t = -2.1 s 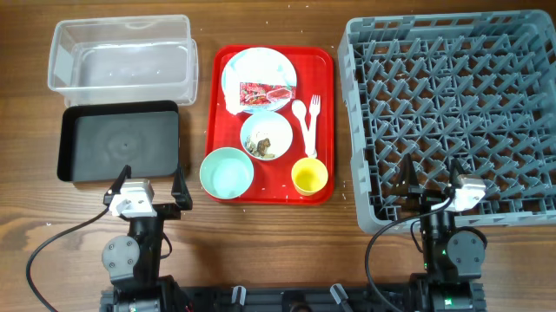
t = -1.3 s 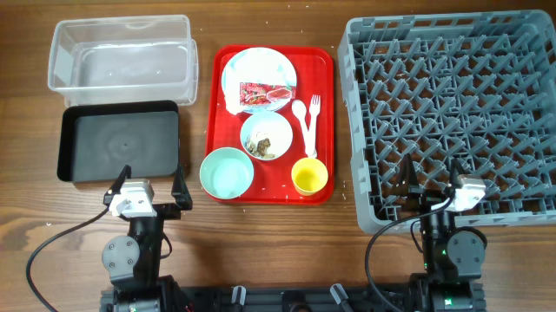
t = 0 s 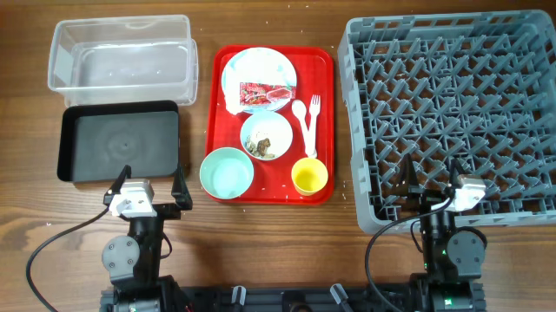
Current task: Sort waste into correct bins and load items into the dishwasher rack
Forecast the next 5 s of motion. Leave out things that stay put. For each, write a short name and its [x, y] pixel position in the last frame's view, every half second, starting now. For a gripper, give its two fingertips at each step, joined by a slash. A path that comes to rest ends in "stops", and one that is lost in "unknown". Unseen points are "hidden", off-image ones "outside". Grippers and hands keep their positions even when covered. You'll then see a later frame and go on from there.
red snack wrapper: [267, 94] [267, 94] [267, 94] [267, 94] [267, 94] [267, 94] [267, 92] [267, 89] [255, 83] [209, 69] [163, 54]
flat white napkin: [249, 95] [249, 95] [249, 95] [249, 95] [249, 95] [249, 95] [252, 94] [259, 91] [250, 87] [199, 79] [147, 70]
robot's left gripper: [131, 166]/[178, 164] [131, 166]/[178, 164] [129, 165]/[177, 163] [138, 130]/[185, 134] [195, 75]/[240, 82] [237, 65]/[275, 74] [237, 83]/[270, 97] [253, 85]/[259, 88] [251, 86]/[251, 86] [233, 62]/[233, 62] [121, 40]/[121, 40]

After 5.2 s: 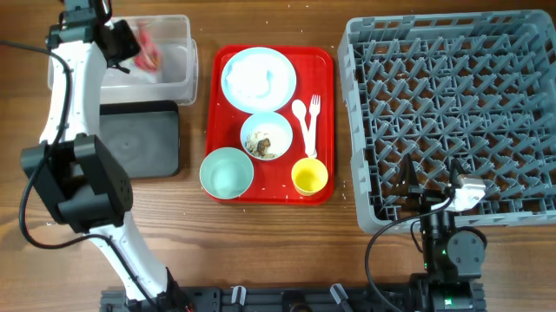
red snack wrapper: [148, 49] [162, 62] stops
crumpled white tissue: [250, 76] [250, 76] [251, 78] [252, 81] [232, 71] [159, 35] [159, 49] hidden [159, 49] stops
robot's left gripper: [116, 52]/[132, 45] [162, 33]/[193, 34] [238, 67]/[265, 82] [245, 72]/[262, 82] [248, 78]/[248, 78] [149, 21]/[153, 21] [139, 42]/[177, 40] [213, 70]/[253, 72] [254, 90]/[299, 95] [273, 113]/[316, 119] [279, 124]/[309, 126]

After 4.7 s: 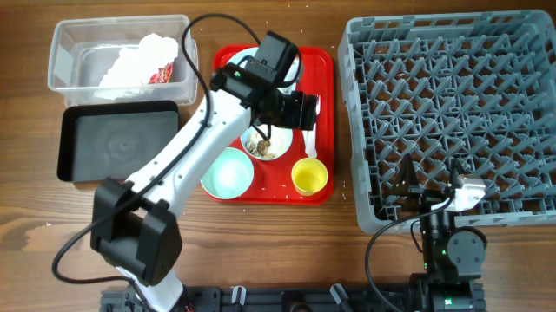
light blue bowl: [266, 135] [266, 135] [265, 134] [264, 132] [264, 132] [248, 126] [186, 125] [139, 131] [134, 124] [135, 107] [136, 105]
rice and food scraps: [265, 141] [265, 141] [264, 140] [263, 139] [264, 139] [247, 131] [183, 128] [130, 133] [125, 138] [132, 144] [133, 143]
robot's left gripper: [278, 115]/[315, 119] [282, 128]/[307, 130] [287, 131]/[302, 132] [288, 137]/[296, 137] [290, 134]/[290, 134] [283, 114]/[283, 114] [209, 110]/[209, 110] [150, 107]/[150, 107] [134, 102]/[134, 102] [129, 87]/[129, 87] [127, 84]/[127, 84]

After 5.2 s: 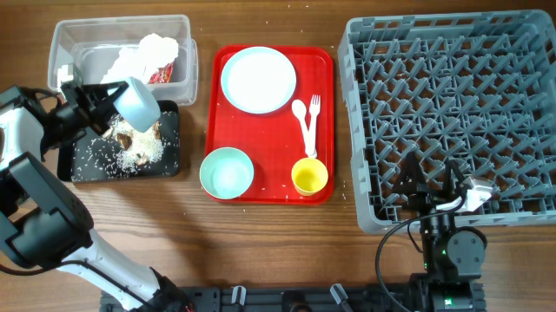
light blue bowl: [136, 104] [141, 123] [141, 118] [186, 105] [235, 114] [249, 118] [254, 122] [257, 127] [261, 132] hidden hidden
robot's left gripper: [128, 85]/[127, 85] [137, 101]/[137, 101] [131, 96]/[131, 96] [224, 94]/[224, 94] [266, 113]/[266, 113] [274, 120]/[275, 120] [278, 120]/[278, 120] [277, 124]/[285, 125] [276, 125]/[296, 127] [283, 158]/[305, 166] [281, 162]/[300, 169]
robot's right gripper: [411, 153]/[448, 161] [413, 152]/[448, 161] [414, 152]/[447, 162] [414, 152]/[449, 161] [415, 132]/[462, 138] [400, 87]/[447, 95] [383, 83]/[425, 89] [383, 82]/[425, 89] [382, 84]/[425, 90] [382, 87]/[424, 94] [382, 89]/[424, 95]

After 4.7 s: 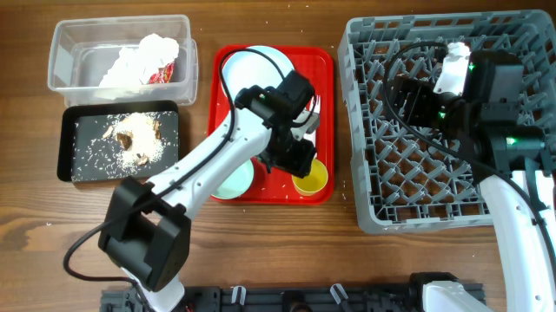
yellow cup: [309, 176] [309, 176] [306, 147] [302, 118] [300, 110] [296, 106] [291, 102] [326, 99] [395, 126] [404, 178] [395, 195]
robot's left gripper: [285, 164]/[307, 173] [288, 162]/[302, 167] [296, 167]/[296, 167] [286, 120]/[286, 120] [288, 111]/[288, 111] [282, 105]/[282, 105] [281, 105]/[281, 105] [278, 97]/[276, 96] [254, 92]/[265, 91] [238, 99]/[254, 97] [236, 99]/[253, 97]
robot's right gripper: [382, 88]/[424, 94] [382, 89]/[424, 95] [381, 91]/[423, 97] [344, 93]/[369, 81] [330, 110]/[332, 85] [310, 124]/[308, 98] [295, 118]/[297, 100] [339, 89]/[346, 80] [406, 135]/[432, 143] [396, 177]/[424, 187] [380, 186]/[418, 198]

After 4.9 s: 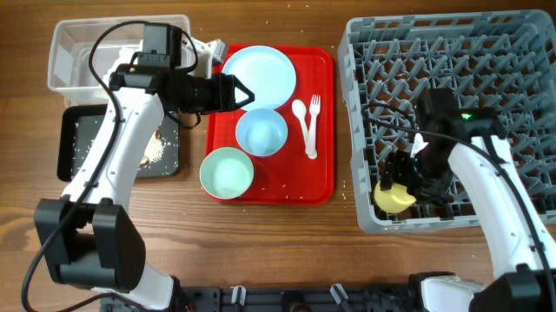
light blue bowl: [261, 133] [261, 133] [261, 133] [261, 130] [261, 127] [313, 83] [396, 30] [399, 24] [399, 38] [385, 40] [393, 43]
robot's left gripper: [236, 99]/[253, 97] [235, 100]/[254, 97] [199, 88]/[218, 83] [168, 100]/[202, 88] stops
robot's right gripper: [383, 188]/[418, 200] [383, 129]/[421, 141] [310, 77]/[338, 79] [284, 124]/[296, 125] [286, 128]/[286, 128] [319, 94]/[319, 94] [437, 33]/[438, 33] [412, 10]/[412, 10] [407, 21]/[407, 20] [398, 21]/[399, 21] [403, 23]/[403, 23]

